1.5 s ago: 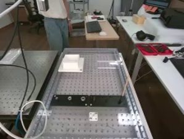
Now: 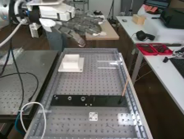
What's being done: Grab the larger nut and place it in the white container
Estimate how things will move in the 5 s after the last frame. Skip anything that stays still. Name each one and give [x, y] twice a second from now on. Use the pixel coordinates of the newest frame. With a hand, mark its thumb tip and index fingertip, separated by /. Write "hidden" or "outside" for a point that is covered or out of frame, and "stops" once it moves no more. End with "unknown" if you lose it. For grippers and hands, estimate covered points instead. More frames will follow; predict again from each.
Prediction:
five-fingered robot hand: [79, 25]/[100, 20] [74, 47]/[91, 44] [69, 70]/[82, 68] [65, 89]/[74, 88] [66, 94]/[74, 93] [66, 96]/[73, 95] [67, 98]/[73, 97] [67, 98]/[72, 97] stops
human hand, in black tracking glove on the left: outside outside outside [53, 17]/[57, 18] [53, 20]/[57, 21] [52, 22]/[57, 22] [53, 22]/[57, 23] stops

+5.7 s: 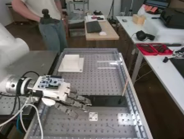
five-fingered robot hand: [68, 98]/[72, 97] [71, 73]/[76, 71] [73, 52]/[78, 50] [70, 56]/[76, 55] [70, 58]/[78, 56] [72, 49]/[86, 46] [73, 40]/[94, 35] [77, 38]/[100, 33] [83, 36]/[103, 31] [85, 33]/[106, 29] [86, 31]/[107, 27]
human hand, in black tracking glove on the left: [54, 21]/[58, 22] [56, 13]/[60, 13] [56, 9]/[60, 9] [60, 13]/[65, 13] [60, 12]/[66, 13] outside outside outside outside outside outside
human hand, bare on the right: [64, 28]/[65, 30] outside outside [57, 25]/[58, 27] [59, 27]/[60, 29] [72, 26]/[75, 28] [85, 26]/[89, 28] [89, 26]/[94, 27] outside outside outside

